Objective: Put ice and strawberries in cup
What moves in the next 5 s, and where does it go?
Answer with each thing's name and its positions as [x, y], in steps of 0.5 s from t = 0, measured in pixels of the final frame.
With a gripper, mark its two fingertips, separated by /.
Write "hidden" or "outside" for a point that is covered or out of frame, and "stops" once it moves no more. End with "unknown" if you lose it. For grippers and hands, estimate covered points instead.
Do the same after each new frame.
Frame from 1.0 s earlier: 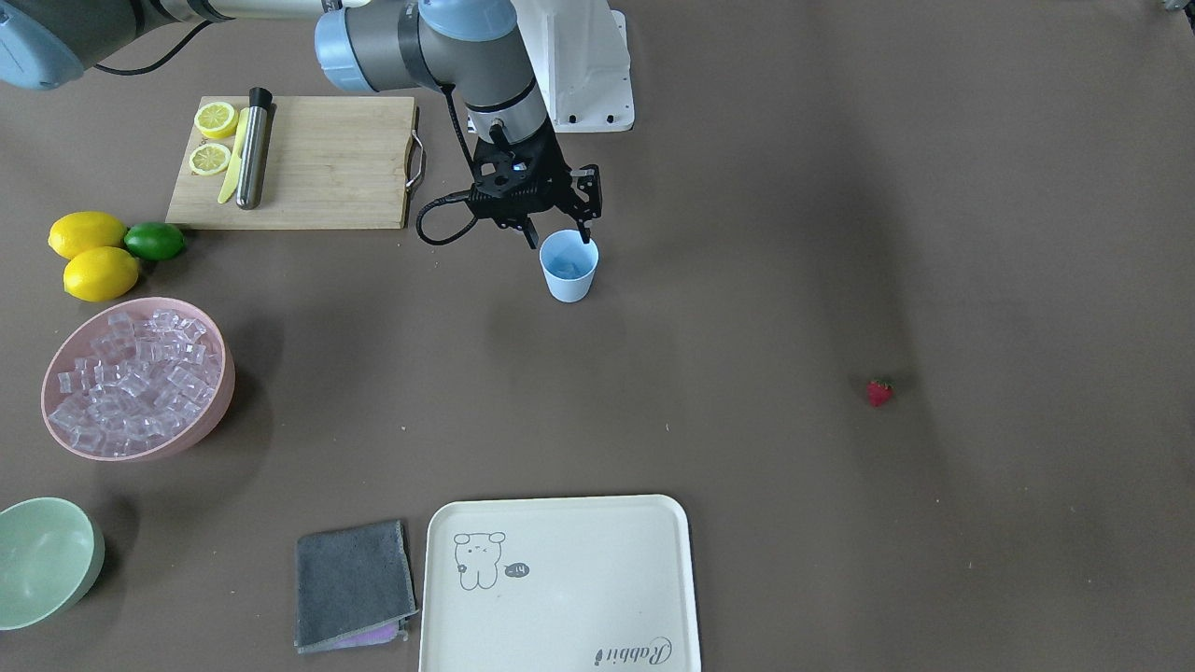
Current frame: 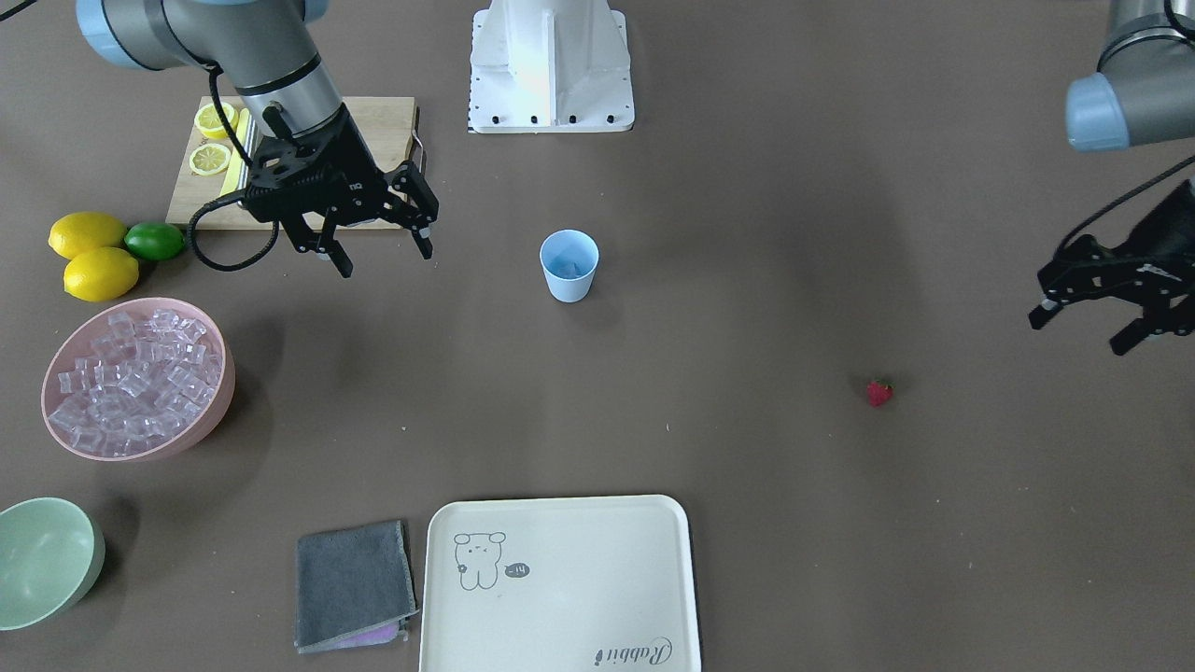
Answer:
red strawberry: [878, 392] [878, 392] [878, 392] [878, 392] [878, 392] [878, 392] [810, 369] [737, 344] [664, 320] [610, 285] [566, 255]
robot's left gripper: [1116, 351]/[1039, 327] [960, 334]/[886, 317] [913, 359]/[845, 346] [904, 390]/[838, 375] [913, 395]/[847, 382] [911, 398]/[856, 388] [896, 401]/[873, 397] [922, 423]/[896, 419] [709, 337]/[684, 333] [579, 262]/[557, 257] [575, 258]/[554, 253]
robot's right gripper: [428, 258]/[354, 275] [372, 294]/[298, 306] [343, 305]/[270, 316] [339, 310]/[266, 320] [341, 314]/[268, 323] [343, 316]/[270, 325] [349, 315]/[277, 325] [356, 313]/[283, 325] [355, 314]/[281, 325] [343, 319]/[269, 329] [340, 320]/[265, 331]

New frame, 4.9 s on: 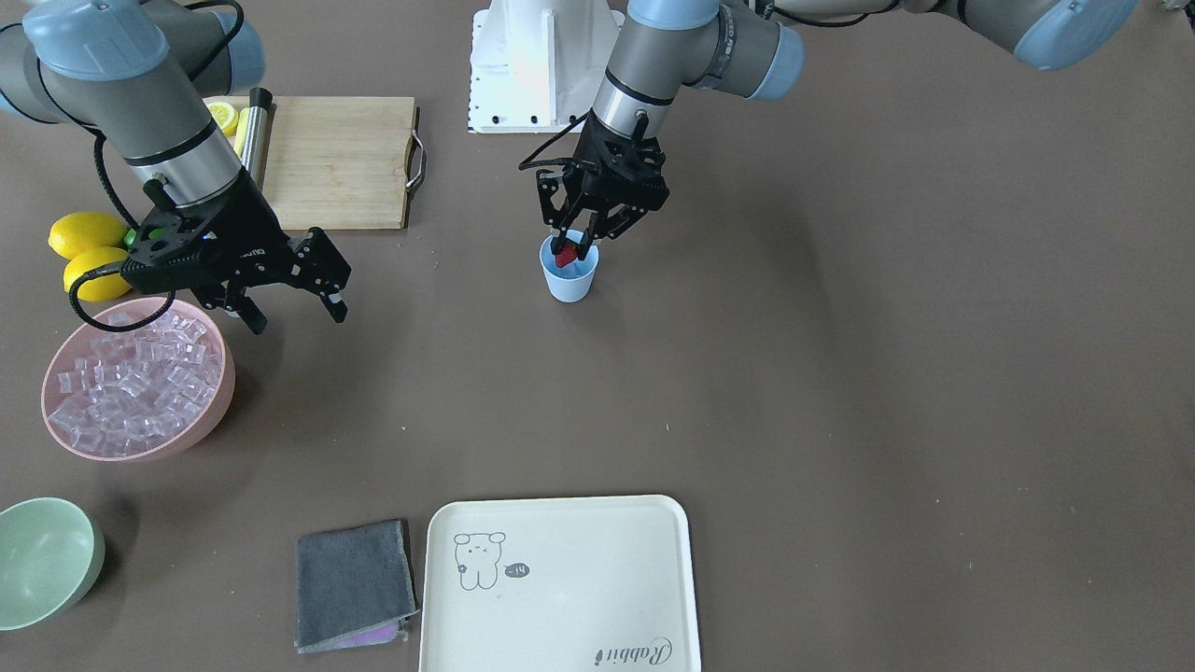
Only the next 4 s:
robot's left gripper: [575, 258]/[553, 253] [598, 257]/[547, 244] [679, 309]/[607, 289] [846, 417]/[763, 397] [1137, 417]/[1044, 397] outside outside outside outside
robot's right gripper: [340, 320]/[266, 330] [334, 323]/[259, 333] [289, 327]/[213, 338] [165, 344]/[85, 353] outside outside outside outside outside

